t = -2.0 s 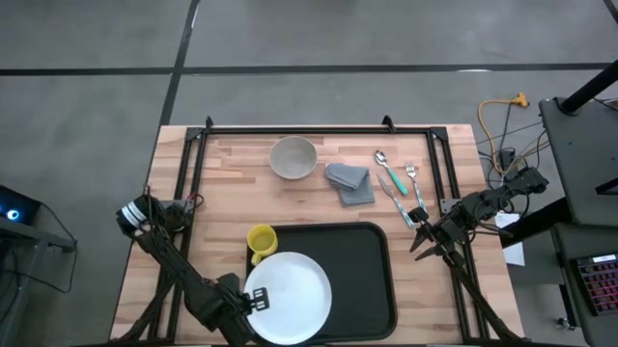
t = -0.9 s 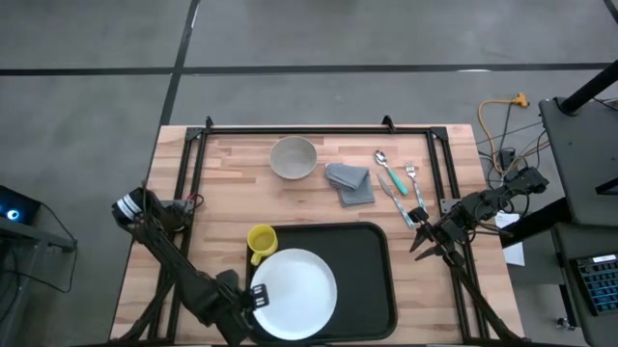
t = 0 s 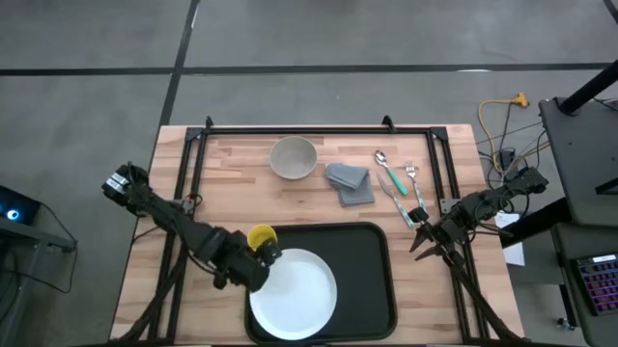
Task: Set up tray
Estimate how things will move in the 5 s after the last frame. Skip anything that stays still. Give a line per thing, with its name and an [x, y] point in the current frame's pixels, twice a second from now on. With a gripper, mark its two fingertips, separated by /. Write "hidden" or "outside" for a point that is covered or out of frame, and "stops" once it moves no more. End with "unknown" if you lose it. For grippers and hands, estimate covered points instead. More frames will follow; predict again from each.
beige bowl: [294, 157] [294, 157] [294, 157] [294, 157] [294, 157] [294, 157] [294, 157] [296, 158] [301, 159] [306, 161] [311, 166]
robot's left gripper: [257, 271]/[272, 263] [267, 236]/[281, 227] [273, 201]/[284, 190] [267, 182]/[277, 170] [268, 177]/[279, 167] [275, 178]/[285, 168] [277, 176]/[286, 168] [283, 174]/[285, 171] [286, 173]/[286, 173] [288, 170]/[288, 170] [289, 175]/[289, 175]

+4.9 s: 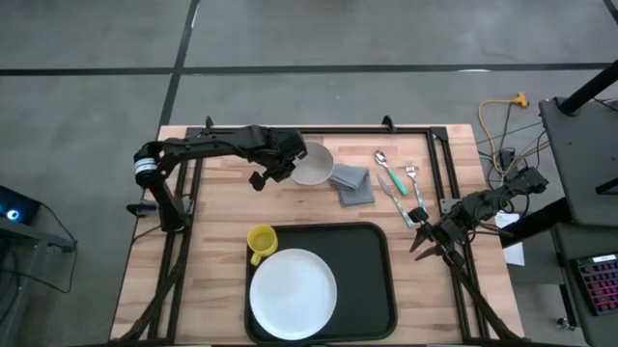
beige bowl: [310, 163] [315, 181] [320, 199] [312, 236] [305, 257] [302, 270] [299, 283] [296, 290] stops
robot's left gripper: [288, 174]/[288, 174] [294, 184]/[294, 184] [292, 205]/[292, 205] [283, 235]/[283, 235] [276, 256]/[276, 256] [275, 278]/[275, 278] [272, 283]/[272, 283] [271, 290]/[271, 290] [268, 290]/[269, 290] stops

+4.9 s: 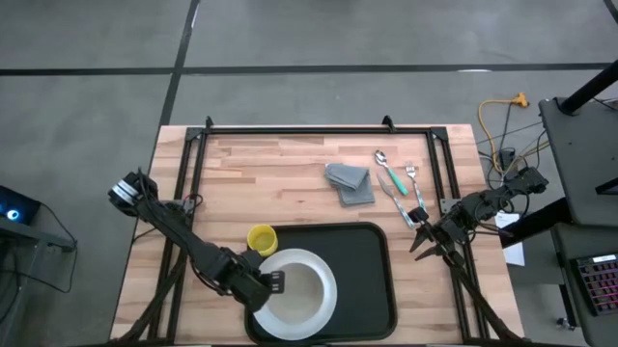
robot's left gripper: [265, 291]/[272, 290] [259, 288]/[272, 287] [259, 263]/[269, 261] [258, 262]/[268, 260] [272, 221]/[280, 220] [266, 183]/[268, 176] [252, 170]/[250, 161] [248, 167]/[254, 168] [242, 155]/[253, 170] [239, 179]/[240, 197] [209, 173]/[206, 189]
robot's right gripper: [415, 260]/[410, 254] [415, 260]/[410, 254] [415, 260]/[410, 254] [415, 260]/[410, 254] [410, 252]/[406, 246] [413, 219]/[412, 212] [412, 199]/[411, 193] [412, 189]/[412, 183] [394, 181]/[395, 175] [353, 176]/[355, 170] [337, 172]/[340, 166]

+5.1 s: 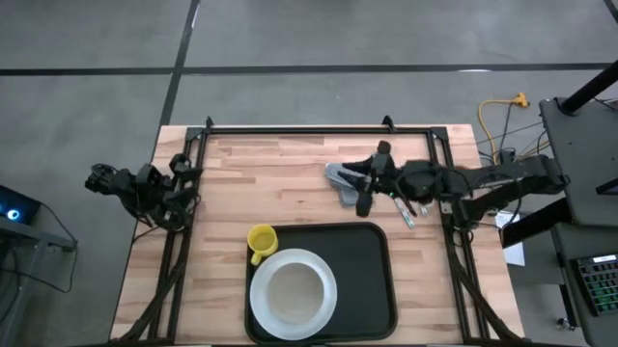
robot's left gripper: [207, 174]/[203, 190] [202, 178]/[198, 193] [215, 198]/[210, 215] [238, 217]/[234, 233] [241, 221]/[237, 236] stops
robot's right gripper: [340, 171]/[342, 165] [355, 156]/[358, 151] [352, 171]/[355, 166] [356, 181]/[359, 176] [357, 182]/[359, 177] [358, 183]/[359, 177] [360, 180]/[361, 173] [360, 174]/[362, 168] [355, 175]/[357, 169] [358, 175]/[360, 169] [364, 184]/[367, 175]

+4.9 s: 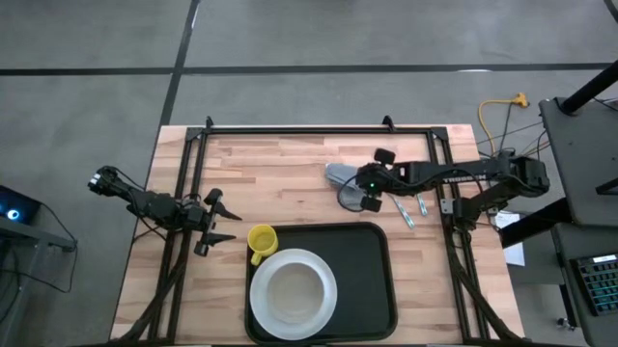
robot's right gripper: [363, 181]/[365, 174] [359, 195]/[360, 181] [356, 194]/[357, 180] [356, 190]/[357, 176] [356, 189]/[356, 175] [353, 189]/[353, 176] [352, 187]/[353, 176] [352, 180]/[353, 176] [353, 182]/[353, 180] [353, 184]/[353, 184] [345, 178]/[345, 178]

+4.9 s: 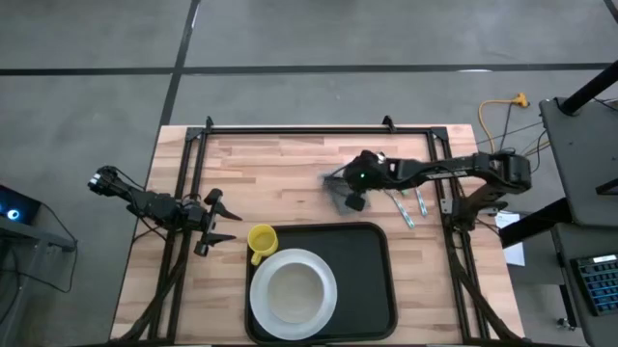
gray cloth napkin: [344, 192] [346, 185] [348, 178] [351, 204] [361, 238] [363, 265] [365, 291] [366, 304] [367, 297] [367, 289] [367, 286]
robot's right gripper: [346, 181]/[346, 180] [348, 170]/[348, 170] [355, 169]/[355, 169] [362, 195]/[362, 195] [371, 230]/[371, 230] [374, 285]/[374, 285] [365, 310]/[365, 310] [364, 290]/[364, 290] [366, 279]/[367, 279] [368, 270]/[369, 270] [368, 260]/[373, 254]

